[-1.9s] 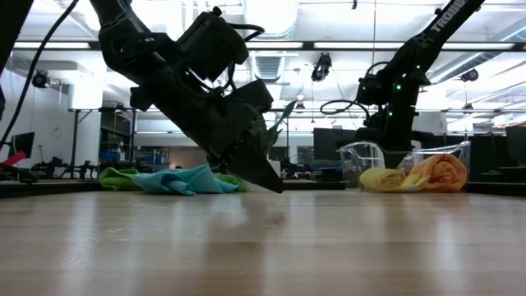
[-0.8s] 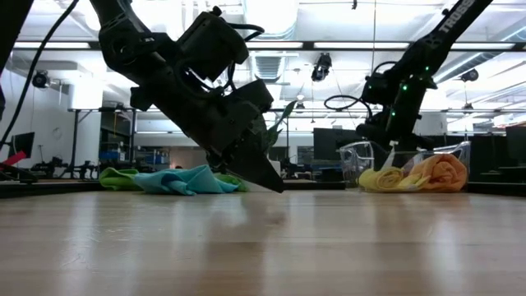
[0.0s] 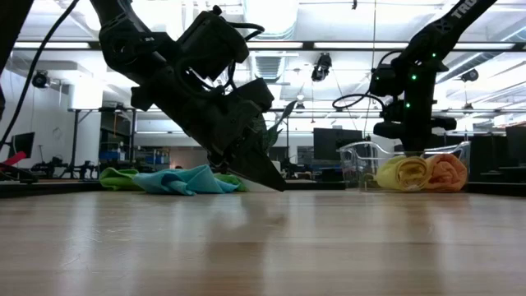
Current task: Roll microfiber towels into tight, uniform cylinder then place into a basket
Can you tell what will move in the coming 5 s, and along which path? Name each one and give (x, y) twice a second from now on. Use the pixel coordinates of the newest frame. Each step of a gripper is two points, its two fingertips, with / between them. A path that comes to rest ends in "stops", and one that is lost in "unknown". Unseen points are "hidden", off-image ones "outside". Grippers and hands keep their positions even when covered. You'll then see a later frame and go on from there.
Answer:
blue microfiber towel: (185, 181) (185, 181) (185, 181) (185, 181) (185, 181) (185, 181) (185, 181) (185, 181) (181, 172) (236, 115) (216, 125)
robot's left gripper: (284, 188)/(284, 188) (285, 186)/(285, 186) (285, 186)/(285, 186) (287, 184)/(287, 184) (256, 122)/(256, 122) (196, 122)/(196, 122) (173, 141)/(178, 143) (168, 170)/(176, 182) (178, 142)/(178, 142) (223, 27)/(223, 27) (222, 30)/(222, 30)
robot's right gripper: (412, 163)/(412, 163) (412, 174)/(418, 172) (395, 141)/(408, 139) (403, 173)/(404, 173) (372, 90)/(372, 90) (377, 44)/(377, 44) (354, 44)/(354, 44) (334, 51)/(334, 51) (339, 48)/(339, 48) (340, 52)/(340, 52) (323, 98)/(326, 95)

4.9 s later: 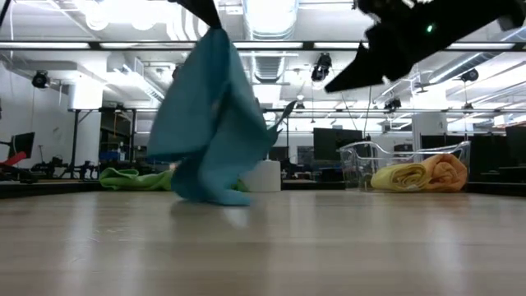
blue microfiber towel: (212, 126) (240, 119) (245, 110) (286, 109) (285, 108) (277, 102) (283, 99) (292, 104) (305, 124) (320, 134) (318, 157)
robot's left gripper: (220, 28)/(220, 28) (248, 14)/(248, 14) (247, 14)/(247, 14) (278, 9)/(278, 9) (274, 9)/(274, 9) outside outside outside (257, 26)/(257, 26) (235, 67)/(235, 67) (243, 116)/(243, 116)
robot's right gripper: (326, 90)/(329, 89) (279, 126)/(285, 109) (288, 97)/(293, 79) (287, 91)/(292, 74) (303, 87)/(309, 66) (302, 88)/(308, 67) (302, 87)/(309, 67) (313, 80)/(322, 59) (328, 60)/(338, 42) (346, 58)/(359, 46) (333, 107)/(341, 104)

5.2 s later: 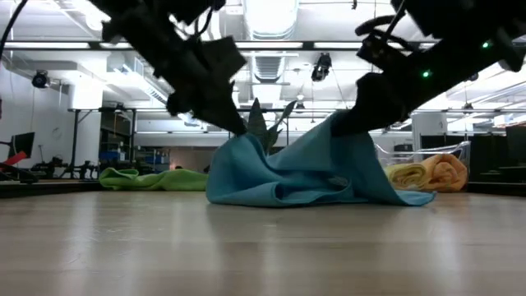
blue microfiber towel: (312, 169) (314, 183) (306, 185) (300, 187) (300, 187) (300, 187) (300, 187) (300, 187) (297, 181) (294, 159) (301, 124)
robot's left gripper: (245, 132)/(245, 132) (217, 166)/(217, 166) (203, 178)/(203, 178) (208, 175)/(208, 175) (207, 176)/(207, 176) (207, 176)/(207, 176) (207, 176)/(207, 176) (207, 176)/(207, 176) (208, 175)/(208, 175) (227, 97)/(227, 97) (229, 48)/(236, 50)
robot's right gripper: (333, 134)/(341, 131) (333, 154)/(350, 159) (330, 143)/(338, 143) (312, 182)/(308, 166) (305, 162)/(303, 153) (308, 169)/(306, 161) (317, 176)/(312, 164) (309, 175)/(306, 165) (308, 170)/(308, 170) (329, 99)/(329, 99) (336, 20)/(336, 20)

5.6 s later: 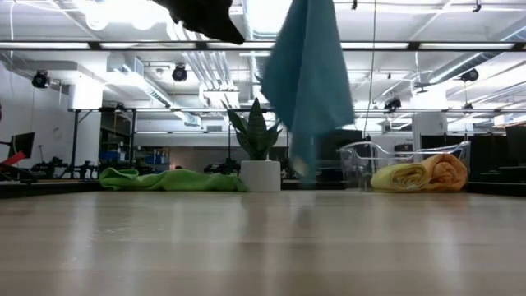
blue microfiber towel: (308, 81) (302, 110) (336, 114) (326, 123) (309, 125) (305, 120) (301, 118) (294, 108) (271, 100) (243, 93) (216, 86)
robot's left gripper: (237, 40)/(246, 44) (240, 54)/(246, 57) (244, 87)/(252, 91) (266, 82)/(273, 85) (273, 69)/(281, 69) (340, 68)/(348, 66) (344, 115)/(344, 115) (280, 132)/(280, 132) (214, 108)/(214, 108) (211, 96)/(211, 96) (197, 79)/(197, 79)
robot's right gripper: outside outside outside (303, 5)/(303, 5) (304, 8)/(304, 8) (298, 0)/(298, 0) (299, 0)/(299, 0) outside (322, 6)/(322, 6) outside outside

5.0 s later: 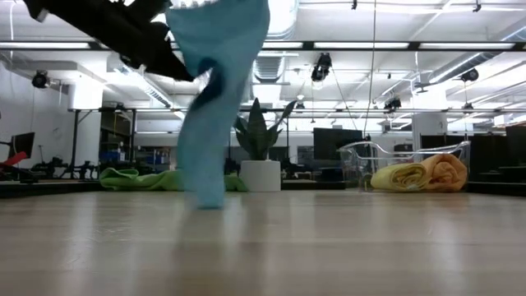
blue microfiber towel: (216, 86) (231, 103) (233, 105) (247, 117) (272, 125) (272, 125) (272, 125) (271, 124) (261, 115) (245, 93) (223, 82)
robot's left gripper: (197, 79)/(197, 79) (190, 80)/(190, 80) (177, 84)/(177, 84) (172, 69)/(177, 73) (196, 90)/(203, 90) (233, 132)/(246, 131) (237, 143)/(250, 137) (242, 142)/(242, 142) (224, 107)/(224, 107) (185, 10)/(185, 10) outside
robot's right gripper: outside outside (271, 1)/(271, 1) (273, 11)/(273, 11) (272, 11)/(272, 11) (273, 11)/(273, 12) (273, 11)/(273, 11) (272, 11)/(272, 11) (281, 10)/(281, 10) (325, 0)/(325, 0) (345, 8)/(345, 8)

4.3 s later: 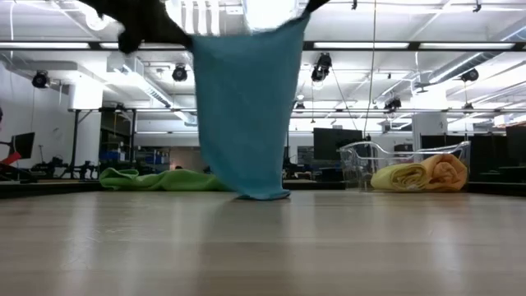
blue microfiber towel: (247, 103) (242, 78) (168, 108) (205, 96) (238, 97) (214, 97) (212, 98) (212, 98) (230, 97) (259, 95) (280, 93)
robot's left gripper: (195, 48)/(195, 48) outside outside outside outside outside outside outside outside (216, 16)/(216, 16) (214, 4)/(214, 4)
robot's right gripper: (309, 11)/(309, 11) outside (347, 19)/(347, 19) (328, 50)/(328, 50) (297, 86)/(300, 86) (264, 90)/(271, 88) (253, 95)/(263, 91) (254, 102)/(261, 100) (280, 90)/(280, 90) (340, 40)/(340, 40) (348, 15)/(348, 15)

